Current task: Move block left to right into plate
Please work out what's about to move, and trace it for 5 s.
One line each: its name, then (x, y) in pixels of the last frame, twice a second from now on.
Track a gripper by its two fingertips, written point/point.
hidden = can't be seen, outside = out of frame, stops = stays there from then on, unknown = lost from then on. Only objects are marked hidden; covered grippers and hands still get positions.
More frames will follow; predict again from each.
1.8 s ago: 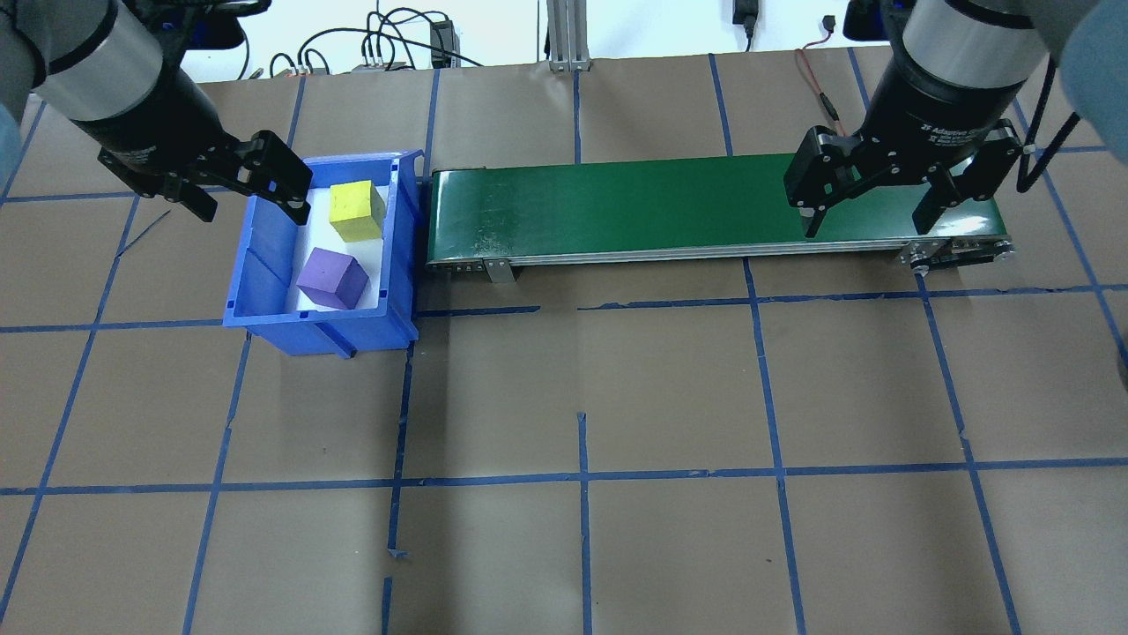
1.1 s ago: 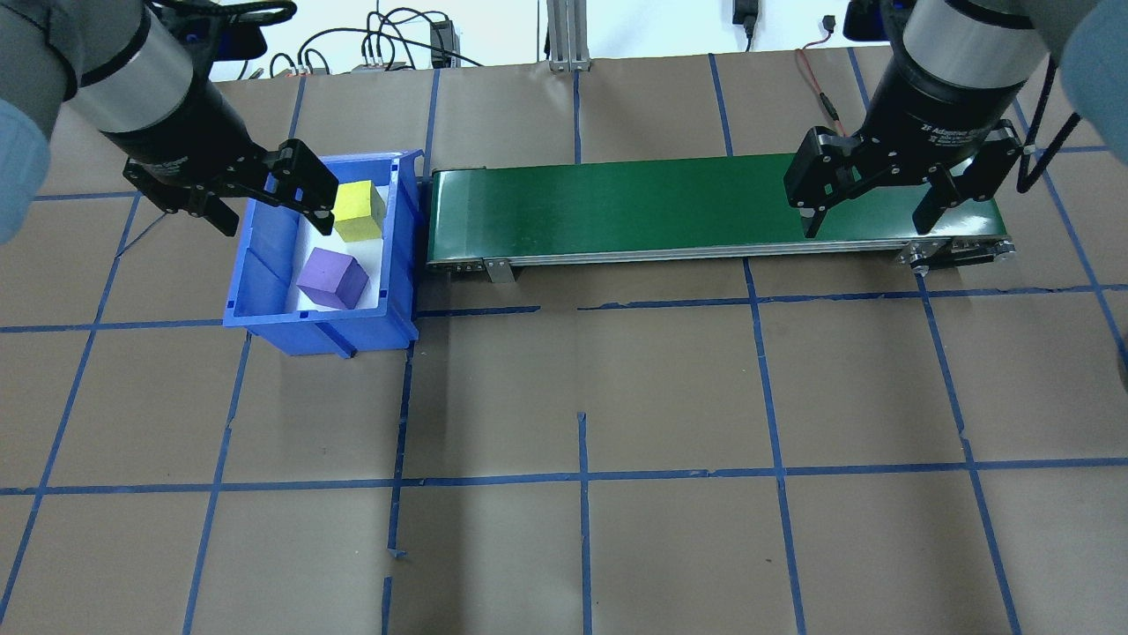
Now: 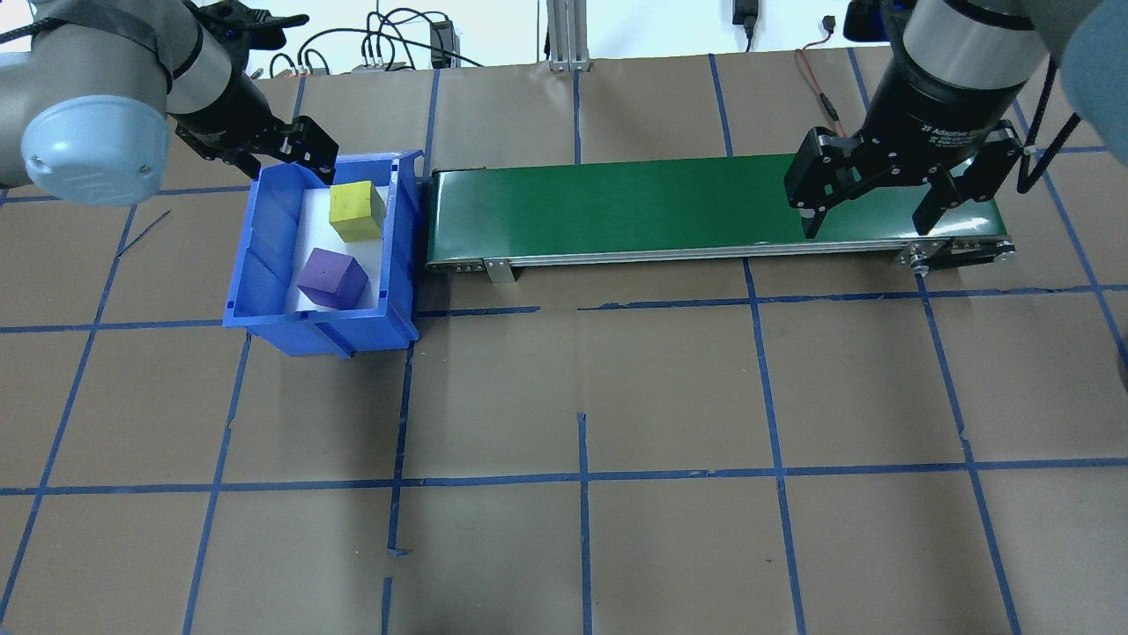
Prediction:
purple block: (331, 279) (331, 279) (331, 280) (331, 280) (312, 252) (289, 209) (413, 161) (452, 172) (480, 200) (507, 201) (526, 201)
left gripper: (256, 175)/(330, 182) (294, 236)/(359, 243) (305, 263)/(369, 274) (311, 273)/(370, 283) (287, 230)/(340, 242) (258, 176)/(311, 192) (385, 129)/(428, 141) (425, 142)/(466, 154) (416, 165)/(477, 176) (312, 156)/(383, 164) (286, 168)/(353, 175)

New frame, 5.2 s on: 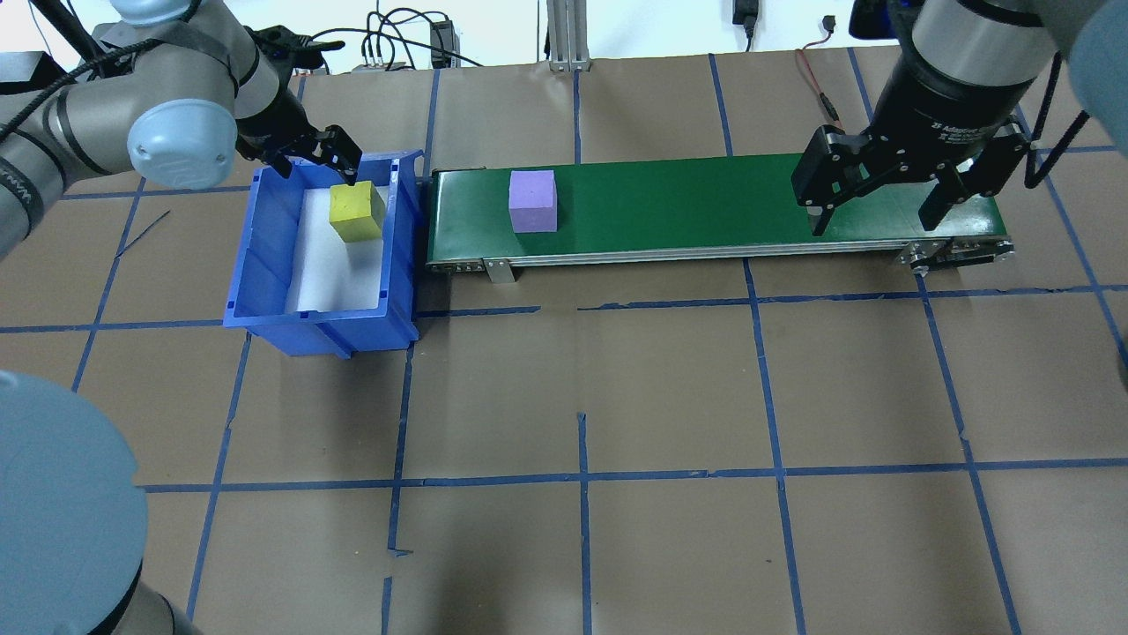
purple block: (532, 201) (563, 199) (588, 198) (612, 198) (636, 196) (653, 194) (685, 193) (712, 192) (734, 191) (762, 189) (782, 189)
yellow block: (356, 210) (355, 210) (352, 210) (329, 177) (370, 150) (430, 157) (466, 178) (496, 186) (516, 184) (543, 183) (563, 183)
left gripper: (285, 175)/(351, 182) (314, 194)/(375, 193) (323, 201)/(374, 205) (298, 165)/(349, 172) (337, 133)/(391, 142) (400, 144)/(451, 150) (414, 159)/(480, 156) (370, 166)/(449, 158) (260, 194)/(352, 177) (150, 215)/(256, 199) (142, 217)/(248, 198)
right gripper: (818, 233)/(927, 229) (869, 181)/(969, 182) (927, 144)/(1008, 150) (894, 140)/(957, 150) (860, 155)/(914, 171) (857, 159)/(911, 176) (849, 159)/(903, 176) (842, 155)/(894, 173) stops

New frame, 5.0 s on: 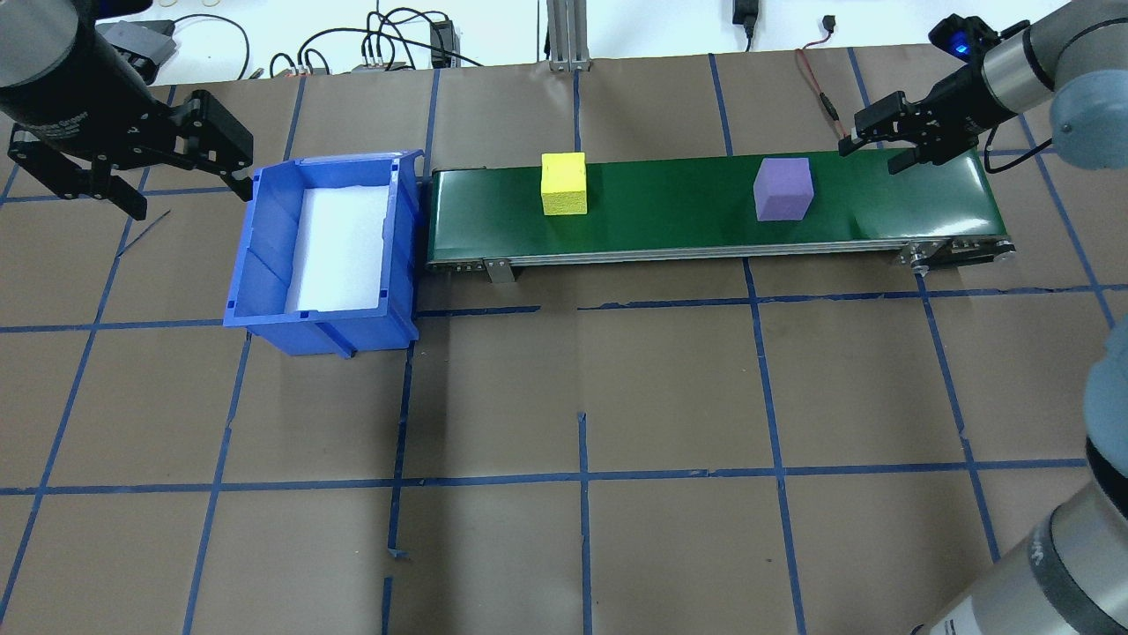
purple block: (782, 189) (808, 187) (834, 186) (849, 185) (879, 185) (891, 183) (920, 185) (1006, 183) hidden hidden hidden
yellow block: (564, 183) (588, 182) (614, 180) (627, 180) (661, 180) (685, 178) (710, 176) (732, 176) (753, 175) (777, 174) (796, 173)
left gripper: (143, 217)/(248, 198) (148, 215)/(252, 194) (156, 208)/(258, 186) (160, 210)/(261, 187) (164, 214)/(265, 191) (171, 219)/(270, 197) (183, 221)/(278, 202) stops
right gripper: (841, 152)/(890, 171) (841, 155)/(892, 173) (839, 158)/(890, 176) (839, 159)/(890, 176) (849, 168)/(909, 178) (856, 168)/(923, 173) (890, 176)/(955, 170) (980, 176)/(1047, 161) outside outside outside

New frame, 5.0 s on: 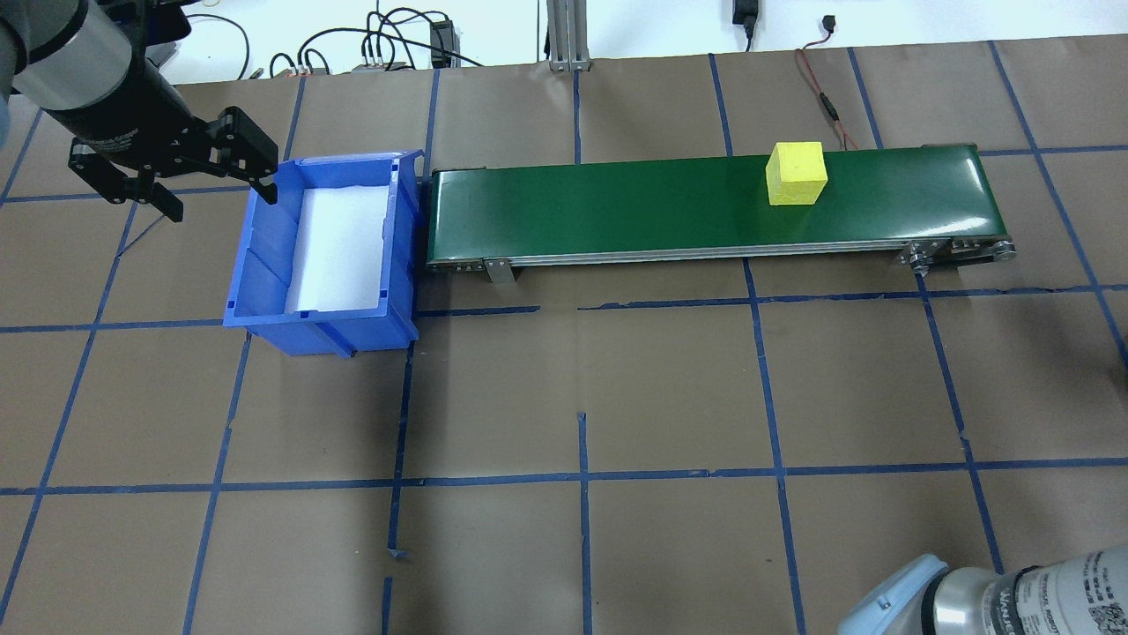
yellow block: (797, 173) (824, 171) (852, 169) (872, 169) (896, 168) (918, 171) (987, 192) (1079, 263) hidden hidden hidden
left gripper: (181, 220)/(275, 201) (180, 203)/(274, 185) (183, 205)/(277, 187) (182, 202)/(276, 184) (178, 195)/(271, 178) (180, 193)/(273, 175) (188, 198)/(278, 178) (169, 201)/(261, 182) (117, 215)/(214, 189) (69, 233)/(166, 198) (52, 240)/(149, 205)
right gripper: outside outside (1004, 181)/(1069, 194) (916, 143)/(977, 163) (867, 139)/(928, 157) (886, 156)/(953, 162) (962, 195)/(1027, 178) (1051, 268)/(1119, 243) outside outside outside

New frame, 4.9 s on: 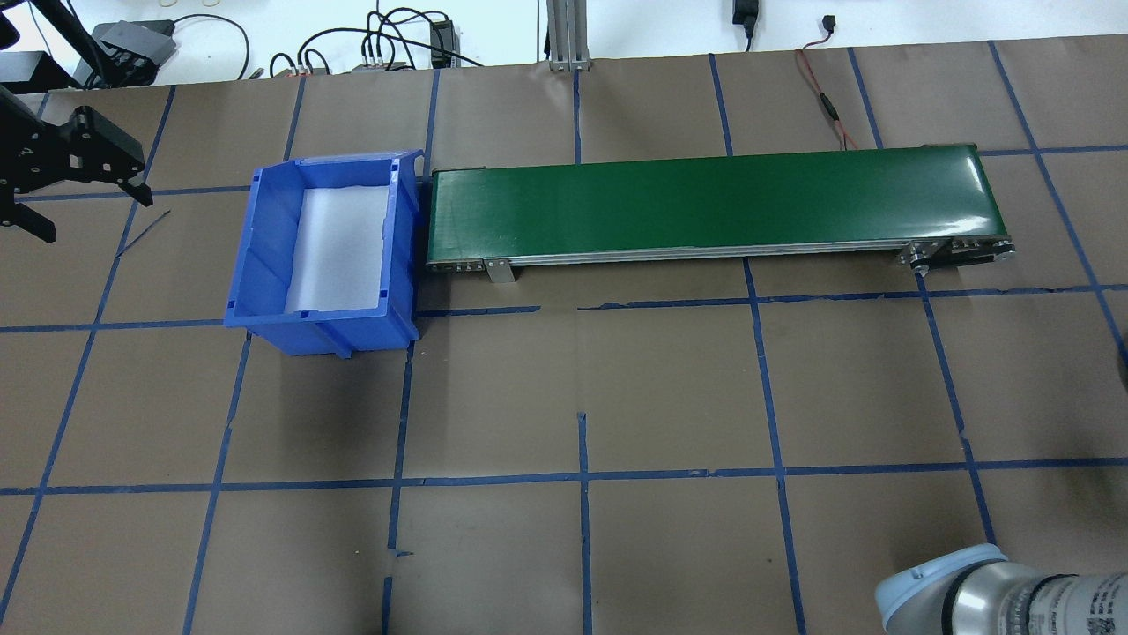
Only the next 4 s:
left gripper: (53, 240)/(150, 205) (48, 239)/(146, 202) (47, 230)/(145, 193) (77, 233)/(169, 198) (72, 220)/(168, 187) (80, 193)/(182, 160) (112, 208)/(214, 179) (125, 214)/(226, 187) (128, 225)/(229, 198)
right gripper: outside outside outside (864, 205)/(975, 211) (758, 208)/(871, 208) (792, 144)/(906, 150) (801, 149)/(912, 156) (800, 162)/(910, 171) (800, 174)/(911, 182)

